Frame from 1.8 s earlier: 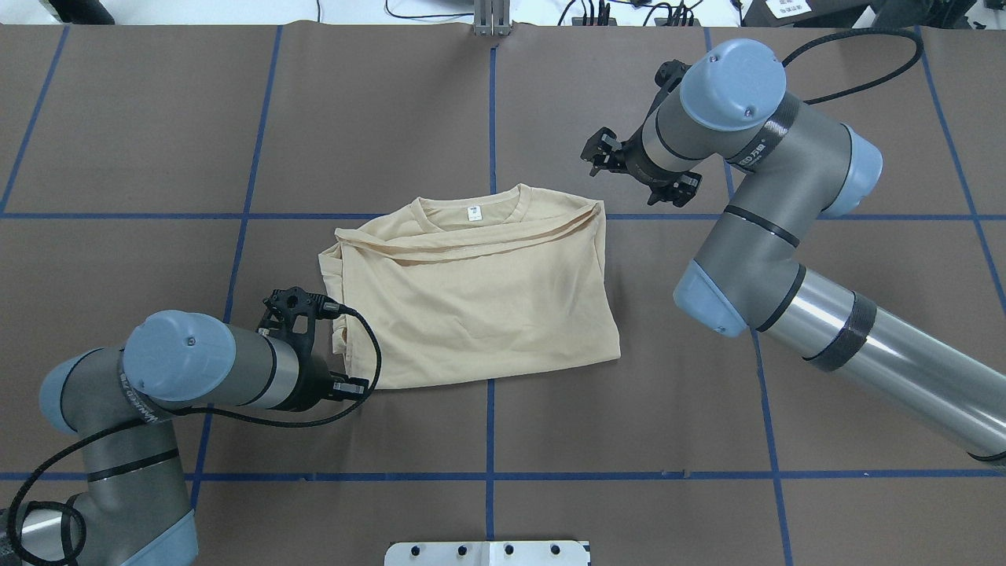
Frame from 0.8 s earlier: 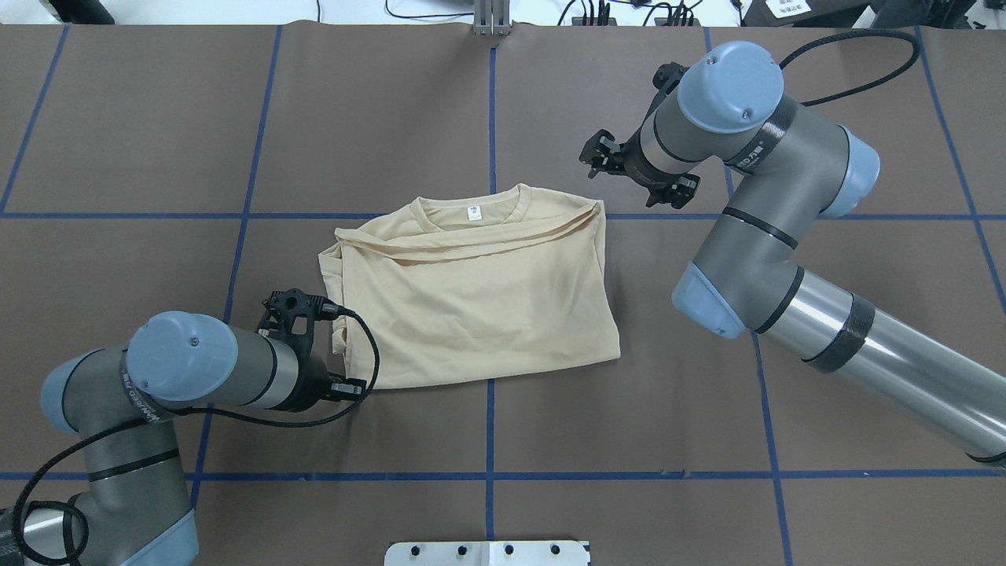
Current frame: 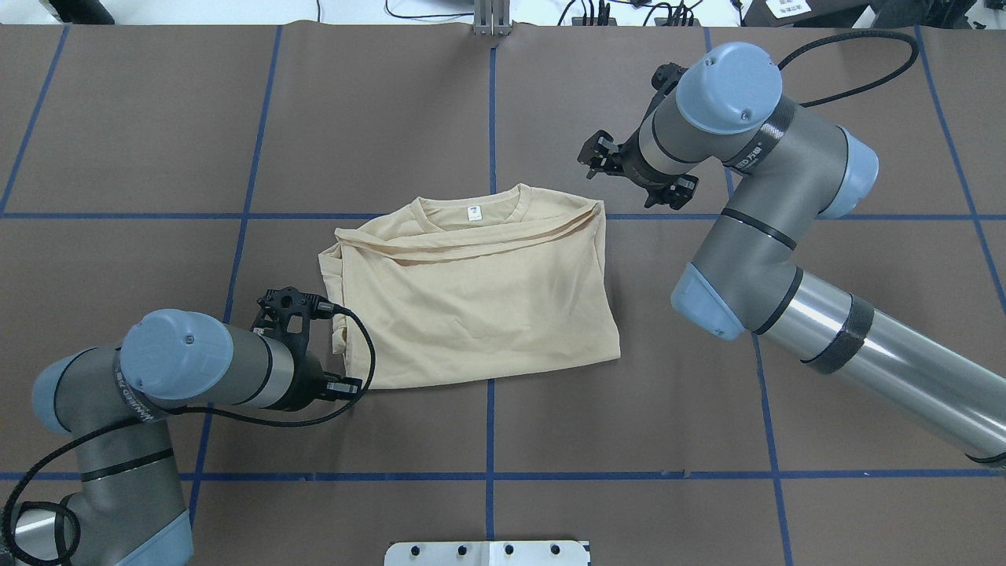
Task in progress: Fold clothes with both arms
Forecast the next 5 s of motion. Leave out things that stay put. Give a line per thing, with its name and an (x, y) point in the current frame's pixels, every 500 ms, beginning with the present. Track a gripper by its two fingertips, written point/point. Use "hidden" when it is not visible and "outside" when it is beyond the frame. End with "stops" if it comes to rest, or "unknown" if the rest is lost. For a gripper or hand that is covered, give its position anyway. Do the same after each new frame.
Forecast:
robot's left gripper: (341, 389)/(359, 392) (340, 391)/(360, 394) (344, 391)/(364, 394) (349, 392)/(367, 395) (357, 393)/(359, 393) (351, 387)/(351, 387) (338, 382)/(347, 383) (319, 380)/(367, 387) (332, 379)/(381, 385) (338, 380)/(377, 385) (341, 383)/(377, 388)

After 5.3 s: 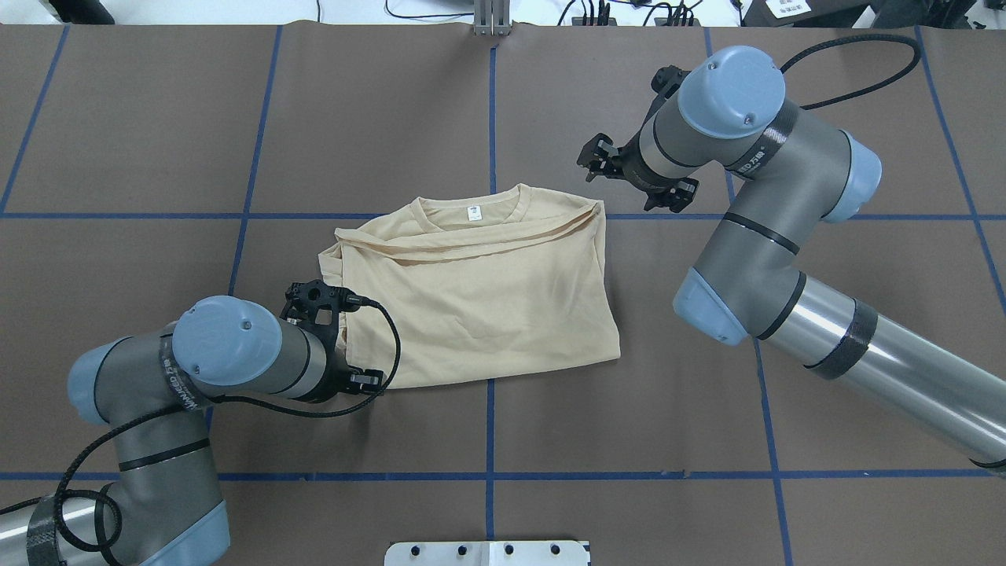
cream T-shirt: (478, 291) (478, 291) (477, 291) (474, 289) (470, 288) (443, 282) (417, 261) (407, 233) (401, 215) stops
robot's left gripper: (345, 383)/(378, 388) (352, 384)/(375, 387) (361, 383)/(361, 383) (356, 374)/(356, 374) (328, 364)/(329, 364) (274, 285)/(275, 285) (295, 165)/(296, 165) (304, 93)/(305, 93) (268, 109)/(308, 129) (262, 119)/(311, 140) (265, 123)/(314, 143)
robot's right gripper: (591, 177)/(644, 203) (591, 178)/(644, 204) (590, 178)/(644, 204) (589, 177)/(642, 203) (589, 177)/(642, 203) (586, 179)/(640, 205) (584, 181)/(637, 207) (582, 184)/(635, 210) (551, 195)/(604, 220) (478, 200)/(526, 224) (482, 230)/(509, 242)

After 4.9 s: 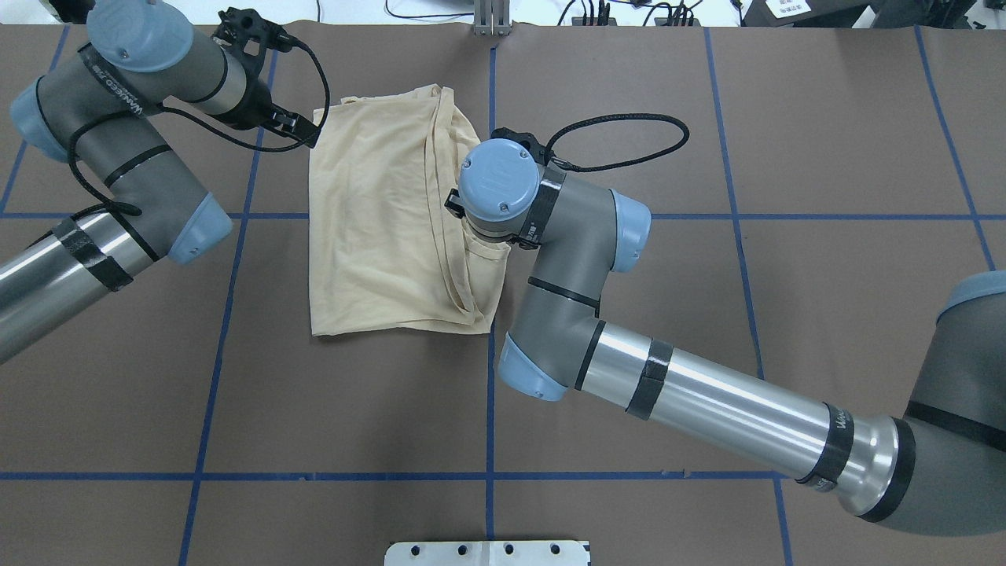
cream T-shirt: (401, 215) (401, 215) (401, 215) (413, 225) (440, 252) (454, 262) stops
robot's right gripper: (475, 221)/(510, 237) (490, 242)/(516, 253) (499, 247)/(505, 250) (517, 255)/(517, 255) (556, 307)/(557, 307) (540, 288)/(570, 300) (496, 239)/(550, 259) (486, 219)/(539, 232) (486, 208)/(539, 214) stops

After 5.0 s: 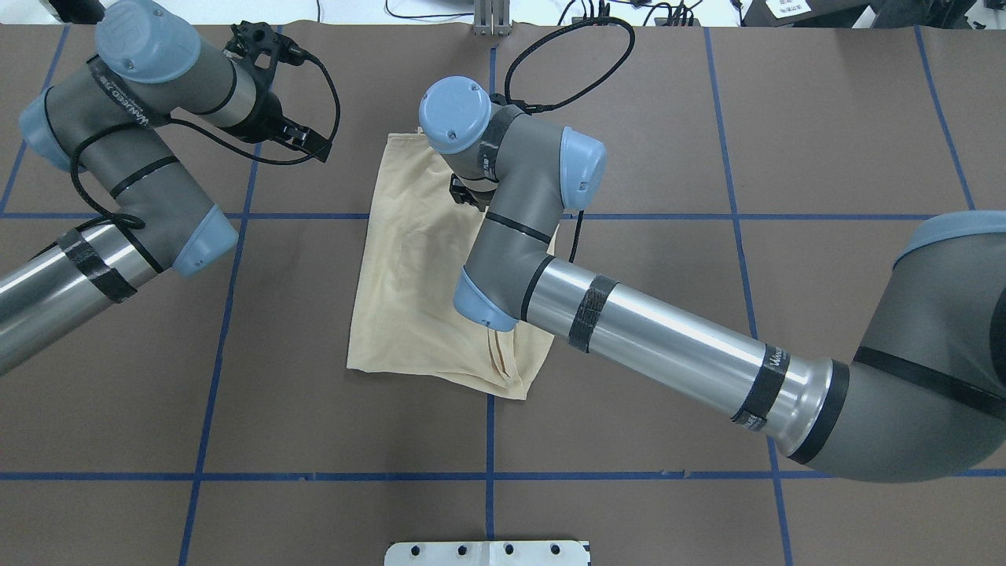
robot's right gripper: (485, 207)/(537, 210) (485, 208)/(537, 211) (489, 211)/(540, 213) (497, 215)/(548, 214) (523, 217)/(575, 208) (567, 220)/(620, 207) (546, 214)/(603, 206) (489, 265)/(546, 271) (482, 298)/(538, 304) (504, 310)/(560, 314) (566, 334)/(626, 334)

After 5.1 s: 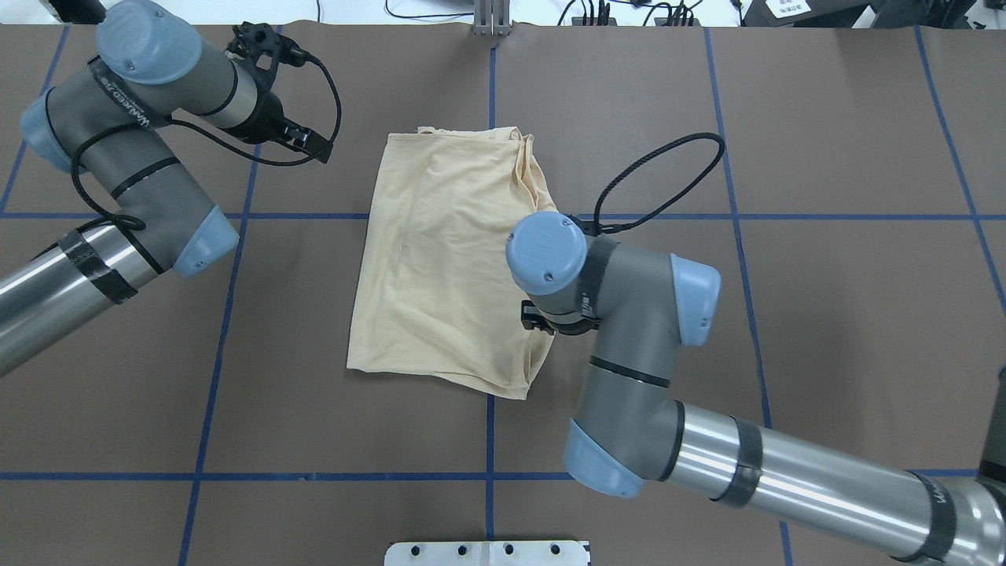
robot's left gripper: (280, 137)/(328, 157) (284, 185)/(334, 201) (315, 287)/(369, 292) (334, 341)/(383, 342) (352, 352)/(373, 352) (350, 355)/(371, 355) (345, 356)/(374, 356) (349, 357)/(374, 357) (352, 360)/(375, 360) (362, 362)/(366, 362) (365, 363)/(366, 363)
robot's right gripper: (574, 337)/(634, 336) (550, 321)/(612, 329) (547, 306)/(605, 327) (548, 302)/(605, 325) (548, 303)/(605, 327) (546, 307)/(603, 330) (545, 310)/(602, 333) (545, 311)/(602, 333) (545, 311)/(602, 334) (543, 318)/(599, 341) (538, 330)/(586, 360)

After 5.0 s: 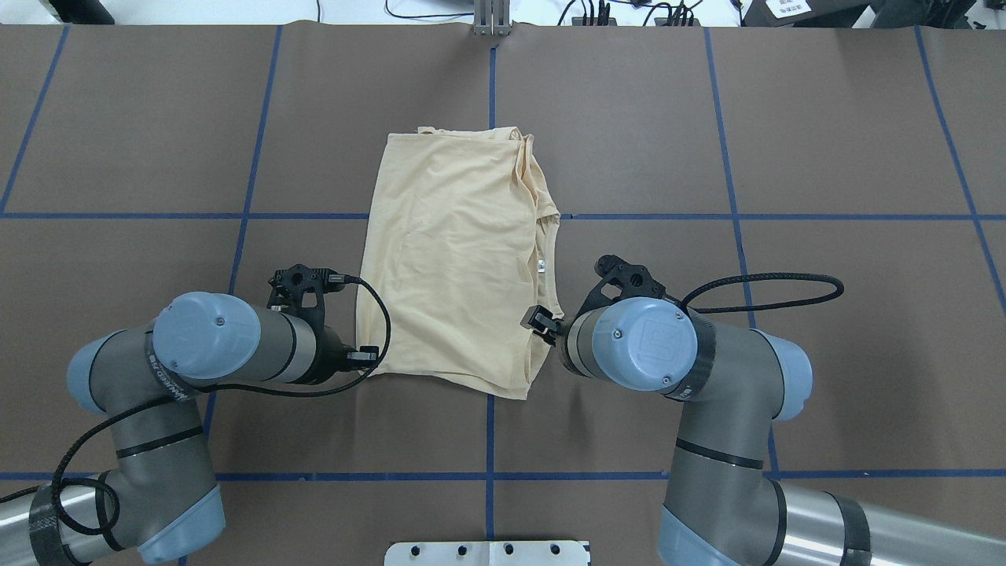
cream T-shirt: (454, 263) (454, 263) (454, 263) (454, 263) (454, 263) (454, 263) (456, 265) (464, 295) (478, 386) (480, 377) (481, 355)
robot's left gripper: (365, 363)/(366, 363) (366, 366)/(367, 366) (366, 366)/(368, 366) (366, 366)/(368, 366) (366, 366)/(368, 366) (367, 366)/(368, 366) (371, 368)/(373, 368) (393, 402)/(395, 402) (373, 473)/(375, 473) (381, 439)/(383, 439) (382, 368)/(383, 368)
robot's right gripper: (538, 330)/(586, 360) (523, 329)/(560, 360) (517, 340)/(549, 366) (522, 351)/(541, 367) (523, 354)/(540, 367) (519, 358)/(520, 359) (517, 355)/(518, 356) (541, 374)/(543, 375) (577, 430)/(578, 431) (575, 392)/(577, 393) (553, 318)/(555, 320)

